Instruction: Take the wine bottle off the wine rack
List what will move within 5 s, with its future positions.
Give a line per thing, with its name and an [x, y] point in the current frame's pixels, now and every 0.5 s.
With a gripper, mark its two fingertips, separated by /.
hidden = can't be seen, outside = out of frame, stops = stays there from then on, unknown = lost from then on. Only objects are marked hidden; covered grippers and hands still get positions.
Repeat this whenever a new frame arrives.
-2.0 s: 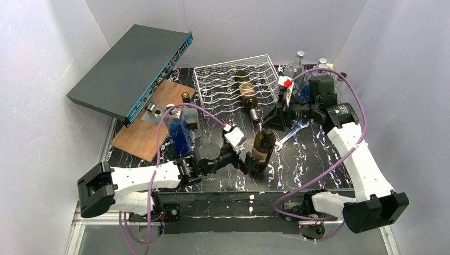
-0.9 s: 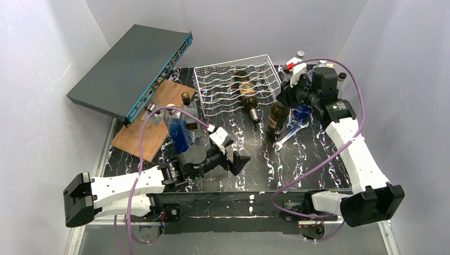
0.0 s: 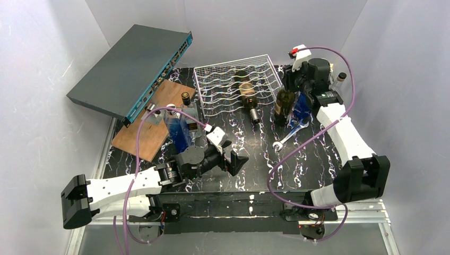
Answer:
robot's left gripper: [232, 142]/[248, 157] [231, 143]/[247, 157] [230, 143]/[246, 158] [228, 145]/[245, 159] [227, 146]/[243, 160] [224, 147]/[241, 159] [222, 148]/[238, 159] [216, 149]/[233, 159] [213, 151]/[229, 161] [210, 152]/[227, 161] [209, 152]/[226, 161]
robot's right gripper: [283, 80]/[290, 77] [287, 75]/[294, 74] [281, 75]/[297, 71] [281, 72]/[301, 64] [280, 78]/[300, 68] [261, 112]/[273, 100] [246, 123]/[259, 110] [249, 117]/[266, 110] [249, 113]/[263, 110] stops

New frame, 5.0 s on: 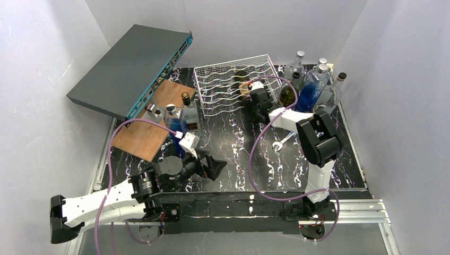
dark wine bottle with gold label: [247, 93] [247, 93] [248, 96] [252, 102] [255, 108] [257, 110] [258, 113] [259, 118] [255, 125] [250, 131] [247, 136]
robot's left gripper: [209, 152]/[226, 161] [209, 152]/[227, 161] [209, 152]/[226, 161] [209, 153]/[227, 162] [210, 154]/[228, 163] [212, 153]/[229, 162] [215, 152]/[232, 163] [220, 153]/[235, 169] [225, 152]/[237, 173] [235, 144]/[239, 168] [239, 135]/[242, 156]
robot's right gripper: [251, 113]/[260, 111] [251, 112]/[257, 110] [252, 112]/[258, 110] [256, 120]/[262, 119] [258, 124]/[265, 123] [262, 127]/[268, 125] [264, 131]/[271, 129] [266, 136]/[273, 133] [267, 141]/[273, 138] [265, 147]/[270, 143] [262, 150]/[266, 145]

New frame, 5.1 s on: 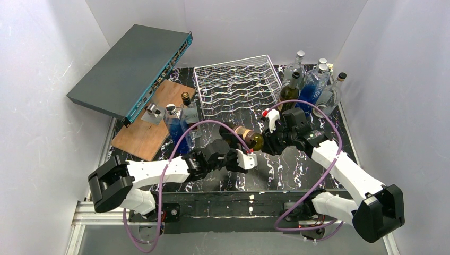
dark wine bottle with gold label: [247, 137] [244, 139] [243, 141] [242, 142] [242, 143] [241, 143] [240, 145] [238, 147] [238, 151] [238, 152] [242, 150]
robot's left gripper: [239, 136]/[242, 157] [239, 131]/[242, 152] [244, 133]/[246, 154] [245, 133]/[246, 155] [247, 133]/[248, 154] [245, 137]/[246, 153] [244, 137]/[246, 154] [242, 138]/[247, 155] [241, 141]/[249, 156] [243, 138]/[252, 153] [246, 137]/[256, 151]
robot's right gripper: [262, 150]/[266, 145] [260, 152]/[264, 147] [258, 154]/[262, 150] [257, 154]/[261, 150] [256, 154]/[260, 150] [255, 154]/[259, 150] [252, 149]/[259, 137] [261, 140]/[265, 123] [258, 137]/[261, 119] [253, 129]/[257, 117] [253, 125]/[255, 119]

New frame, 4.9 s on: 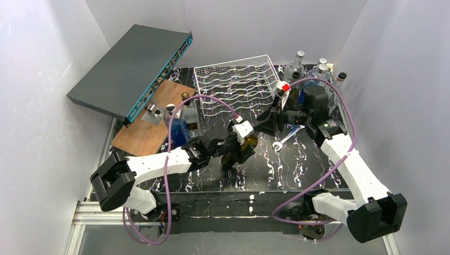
dark wine bottle with gold label: [240, 151] [245, 150] [252, 149] [268, 144] [286, 137] [304, 131] [321, 129] [325, 128] stops
robot's left gripper: [245, 137]/[254, 151] [247, 137]/[257, 151] [248, 135]/[261, 151] [243, 133]/[257, 149] [230, 139]/[244, 153] [225, 149]/[239, 162] [222, 149]/[237, 162] [221, 150]/[236, 163] [221, 150]/[235, 162] [217, 149]/[232, 161] [214, 149]/[230, 160]
robot's right gripper: [252, 127]/[256, 118] [253, 125]/[255, 119] [258, 123]/[261, 118] [272, 120]/[275, 115] [291, 114]/[297, 110] [308, 110]/[315, 106] [329, 105]/[337, 104] [328, 104]/[340, 100] [326, 96]/[347, 89] [308, 87]/[326, 76] [272, 119]/[284, 104]

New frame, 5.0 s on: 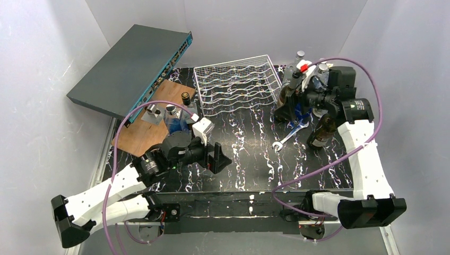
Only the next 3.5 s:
robot's left gripper: [215, 148]/[231, 160] [212, 150]/[228, 159] [208, 152]/[225, 158] [204, 153]/[222, 159] [198, 153]/[216, 159] [193, 154]/[212, 160] stops
robot's right gripper: [274, 111]/[287, 96] [276, 136]/[288, 122] [279, 138]/[293, 125] [279, 137]/[294, 125] stops

